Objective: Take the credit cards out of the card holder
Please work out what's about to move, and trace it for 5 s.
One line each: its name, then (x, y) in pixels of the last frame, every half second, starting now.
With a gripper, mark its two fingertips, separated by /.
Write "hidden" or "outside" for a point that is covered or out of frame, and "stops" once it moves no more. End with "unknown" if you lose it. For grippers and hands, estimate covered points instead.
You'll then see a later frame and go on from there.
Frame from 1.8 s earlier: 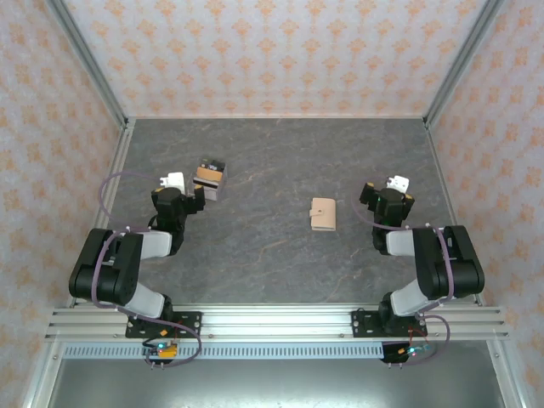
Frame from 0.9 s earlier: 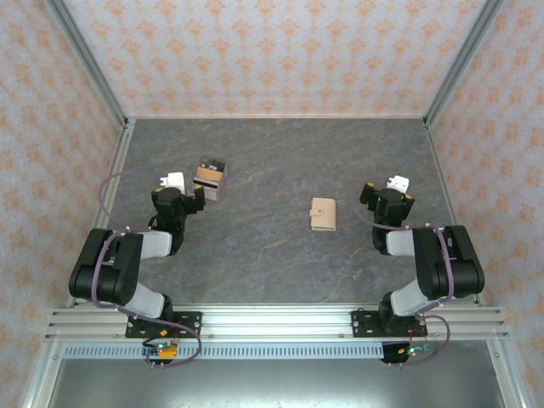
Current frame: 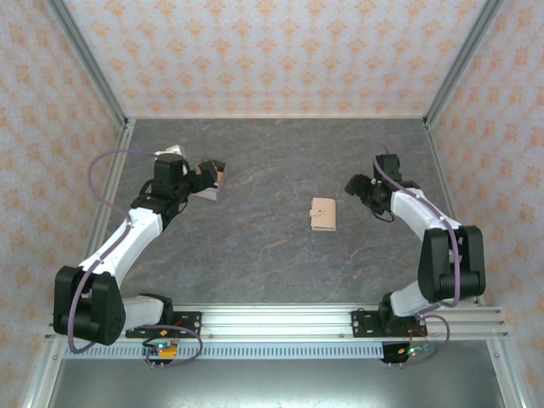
beige card holder: (323, 214) (323, 214) (311, 225) (307, 229) (304, 227) (294, 218) (298, 218) stops
robot's left gripper: (181, 178)/(209, 168) (207, 193)/(233, 183) (221, 195)/(246, 186) (263, 199)/(284, 197) (281, 208)/(300, 206) (275, 215)/(292, 213) (283, 222)/(294, 220) (282, 223)/(291, 220) (282, 223)/(291, 220) (285, 223)/(293, 219) (291, 217)/(293, 216)
robot's right gripper: (352, 188)/(370, 201) (324, 198)/(338, 205) (289, 208)/(301, 212) (314, 224)/(328, 230) (311, 228)/(322, 234) (302, 211)/(312, 215) (304, 209)/(311, 212) (306, 212)/(315, 215) (309, 221)/(315, 224) (308, 222)/(313, 224) (307, 212)/(318, 217)

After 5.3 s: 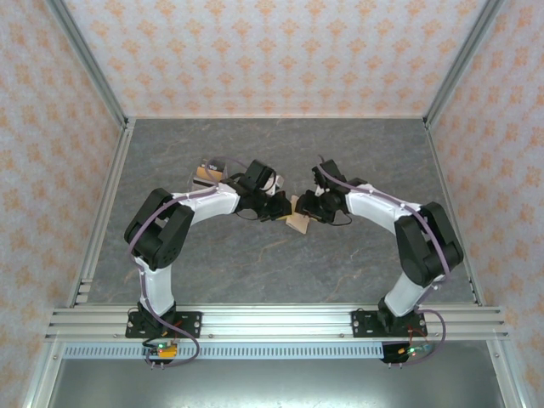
beige card holder: (300, 215) (298, 215) (296, 216) (290, 217) (281, 216) (271, 214) (272, 214) (284, 215) stops
robot's left gripper: (291, 215)/(292, 214) (291, 215)/(291, 215) (288, 215)/(289, 215) (267, 215)/(287, 210) (240, 211)/(267, 202) (217, 207)/(244, 194) (229, 209)/(250, 198) (272, 207)/(281, 203) (298, 213)/(300, 213) (296, 216)/(296, 216) (265, 204)/(276, 200)
robot's right gripper: (299, 211)/(310, 215) (303, 215)/(307, 216) (316, 219)/(317, 219) (310, 218)/(319, 221) (312, 212)/(313, 213) (285, 200)/(286, 200) (292, 202)/(292, 203) (316, 210)/(318, 211) (316, 205)/(323, 207) (310, 215)/(311, 215) (310, 222)/(311, 223)

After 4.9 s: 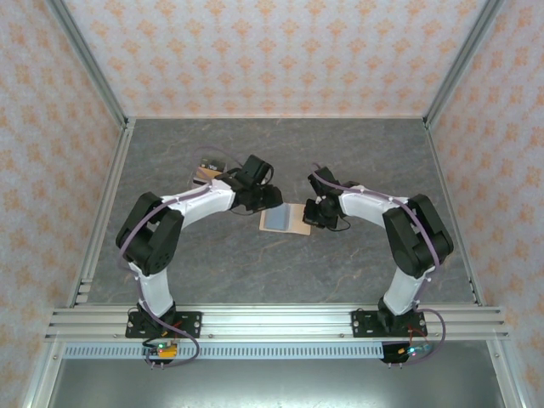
beige card holder: (286, 218) (286, 218) (286, 218) (286, 218) (288, 217) (285, 217) (280, 220) (275, 222) stops
pink floral card: hidden hidden hidden hidden hidden (275, 217) (270, 219) (264, 222) stops
robot's left gripper: (270, 205)/(279, 202) (262, 212)/(275, 208) (267, 214)/(278, 212) (271, 215)/(282, 212) (278, 214)/(286, 211) (284, 214)/(286, 214) (270, 216)/(273, 215) (281, 215)/(287, 213) (275, 214)/(281, 212) (274, 214)/(278, 213) (273, 220)/(277, 218)
robot's right gripper: (310, 222)/(311, 223) (309, 222)/(311, 223) (309, 222)/(311, 222) (309, 222)/(311, 222) (309, 221)/(311, 222) (308, 221)/(310, 221) (300, 217)/(304, 218) (302, 214)/(305, 215) (298, 215)/(303, 216) (293, 218)/(297, 219) (293, 218)/(296, 219)

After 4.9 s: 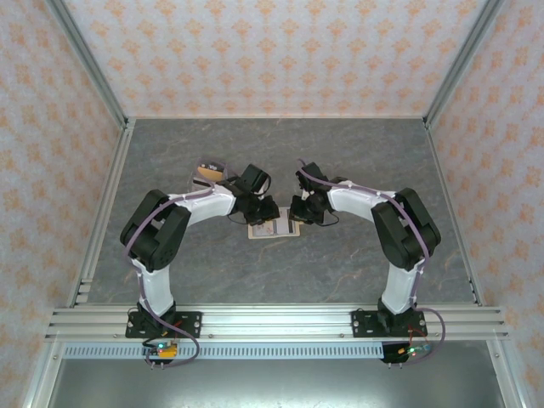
white card with black stripe: (286, 221) (285, 221) (285, 221) (285, 221) (278, 221) (265, 216) (254, 189) (254, 175) (246, 180) (232, 185) (212, 179)
robot's left gripper: (273, 219)/(277, 217) (275, 220)/(278, 219) (276, 219)/(279, 218) (277, 218)/(277, 218) (269, 220)/(269, 220) (257, 215)/(257, 215) (245, 189)/(245, 189) (247, 172)/(247, 172) (242, 176)/(243, 176) (186, 205)/(205, 185) (170, 219)/(192, 198)
robot's right gripper: (293, 218)/(297, 219) (293, 219)/(295, 220) (293, 219)/(295, 220) (293, 219)/(295, 220) (294, 218)/(296, 219) (293, 212)/(297, 213) (268, 186)/(282, 198) (259, 168)/(265, 180) (262, 176)/(262, 177) (238, 180)/(238, 180) (219, 177)/(220, 177)

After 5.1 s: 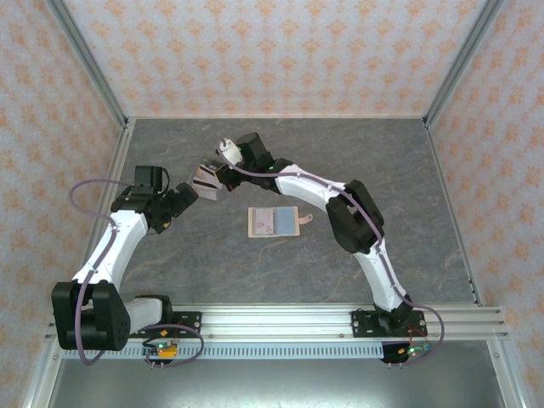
robot's left gripper: (169, 219)/(192, 198) (170, 221)/(192, 200) (170, 221)/(193, 200) (172, 221)/(195, 201) (187, 221)/(209, 205) (229, 219)/(244, 211) (250, 216)/(256, 214) stops
robot's right gripper: (216, 174)/(216, 174) (210, 175)/(210, 175) (209, 179)/(212, 175) (220, 177)/(229, 172) (269, 207)/(282, 209) (267, 211)/(273, 214) (272, 214)/(276, 216) (270, 215)/(274, 217) (269, 216)/(273, 217) (270, 217)/(272, 217) (279, 219)/(279, 219)

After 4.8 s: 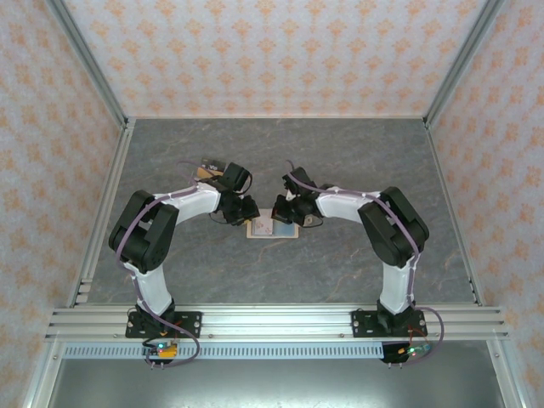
pink floral card: (264, 223) (265, 222) (266, 222) (266, 221) (267, 220) (273, 218) (283, 207) (273, 192) (255, 190) (228, 190) (209, 185)
robot's left gripper: (250, 220)/(256, 217) (252, 214)/(256, 212) (256, 218)/(260, 217) (257, 218)/(260, 217) (256, 218)/(261, 216) (256, 218)/(260, 216) (252, 210)/(266, 203) (267, 202)/(278, 192) (273, 192)/(276, 190) (255, 193)/(255, 193) (212, 179)/(213, 179)
robot's right gripper: (274, 217)/(274, 217) (278, 217)/(278, 217) (273, 216)/(277, 218) (272, 218)/(275, 219) (275, 216)/(275, 216) (281, 216)/(282, 216) (292, 202)/(292, 202) (281, 189)/(281, 189) (284, 182)/(284, 183) (291, 187)/(306, 195) (302, 187)/(325, 197)

